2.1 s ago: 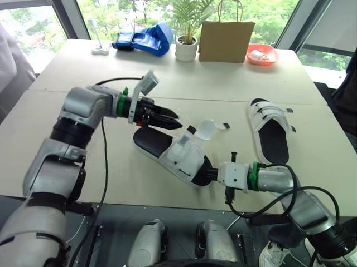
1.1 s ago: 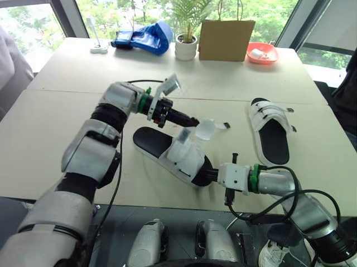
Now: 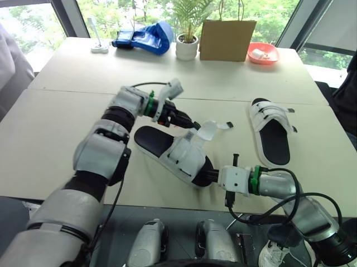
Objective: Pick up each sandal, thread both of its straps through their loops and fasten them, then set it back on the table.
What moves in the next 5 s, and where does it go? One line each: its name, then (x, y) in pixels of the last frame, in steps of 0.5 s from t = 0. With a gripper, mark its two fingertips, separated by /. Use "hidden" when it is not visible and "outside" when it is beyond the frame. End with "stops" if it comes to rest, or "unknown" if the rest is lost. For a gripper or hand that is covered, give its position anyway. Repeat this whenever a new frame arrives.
white and black sandal: (177, 154) (178, 154) (182, 154) (185, 153) (183, 154) (179, 155) (175, 157) (175, 157) (171, 157) stops
left gripper: (198, 125)/(196, 127) (187, 137)/(186, 140) (182, 145)/(180, 148) (176, 154)/(174, 156) (179, 156)/(177, 158) (184, 157)/(181, 159) (189, 159)/(186, 160) (155, 141)/(158, 150) (166, 127)/(168, 132) (193, 126)/(191, 127) (210, 101)/(207, 103)
right gripper: (202, 173)/(202, 176) (202, 173)/(202, 176) (212, 166)/(208, 185) (221, 159)/(214, 194) (222, 157)/(214, 194) (220, 156)/(212, 191) (218, 155)/(210, 188) (214, 156)/(211, 170) (206, 162)/(205, 167) (201, 165)/(201, 170) (200, 164)/(200, 169)

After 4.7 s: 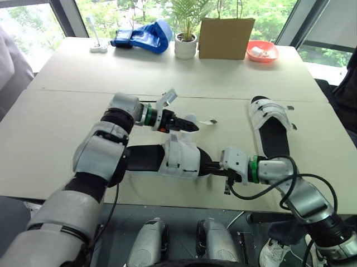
left gripper: (199, 129)/(197, 130) (212, 94)/(210, 96) (204, 105)/(202, 106) (193, 117)/(191, 119) (207, 117)/(207, 119) (209, 109)/(207, 111) (199, 126)/(199, 128) (189, 118)/(189, 131) (180, 103)/(179, 129) (173, 131)/(174, 148) (195, 157)/(196, 162)
right gripper: (201, 165)/(201, 170) (200, 163)/(200, 167) (201, 157)/(201, 161) (202, 157)/(201, 161) (203, 157)/(203, 161) stops

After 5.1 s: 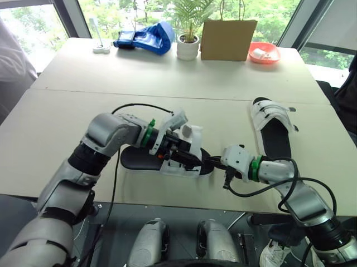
left gripper: (201, 161)/(202, 164) (203, 158)/(201, 160) (201, 159)/(199, 161) (200, 164)/(199, 165) (196, 174)/(194, 176) (186, 169)/(187, 186) (170, 164)/(169, 185) (187, 151)/(194, 166) (191, 164)/(190, 169) (181, 160)/(181, 172) (175, 169)/(176, 192)

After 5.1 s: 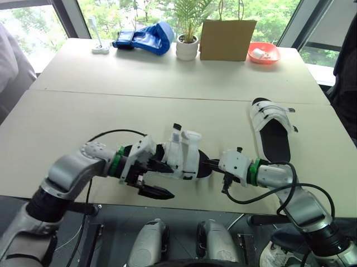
white and black sandal: (167, 158) (169, 157) (170, 157) (171, 156) (172, 153) (173, 152) stops
left gripper: (174, 171)/(175, 196) (178, 175)/(179, 193) (182, 178)/(183, 189) (185, 181)/(187, 187) (187, 179)/(192, 192) (188, 179)/(195, 194) (187, 179)/(192, 191) (187, 180)/(190, 188) (185, 178)/(189, 186) (183, 175)/(189, 186) (183, 172)/(189, 185)

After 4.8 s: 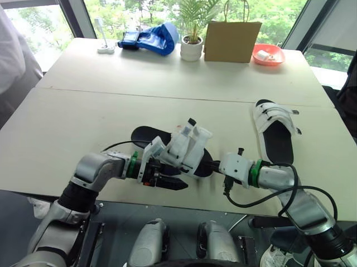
left gripper: (182, 173)/(189, 186) (186, 171)/(191, 182) (188, 173)/(189, 179) (190, 176)/(189, 179) (194, 179)/(191, 181) (202, 144)/(200, 146) (197, 122)/(198, 134) (203, 123)/(204, 138) (204, 134)/(203, 140) (203, 133)/(201, 137) (199, 119)/(202, 129)

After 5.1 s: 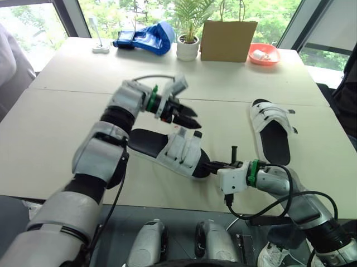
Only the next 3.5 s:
white and black sandal: (170, 152) (171, 152) (174, 152) (179, 147) (177, 136) (168, 128) (153, 122) (144, 118)
left gripper: (198, 116)/(202, 127) (201, 133)/(200, 141) (190, 128)/(188, 133) (165, 140)/(163, 155) (187, 136)/(184, 142) (177, 138)/(177, 143) (144, 143)/(151, 153) (124, 146)/(135, 160)
right gripper: (203, 164)/(203, 167) (204, 165)/(204, 168) (213, 168)/(211, 177) (249, 170)/(236, 203) (265, 164)/(247, 194) (280, 157)/(261, 185) (293, 150)/(277, 176) (301, 146)/(286, 171)

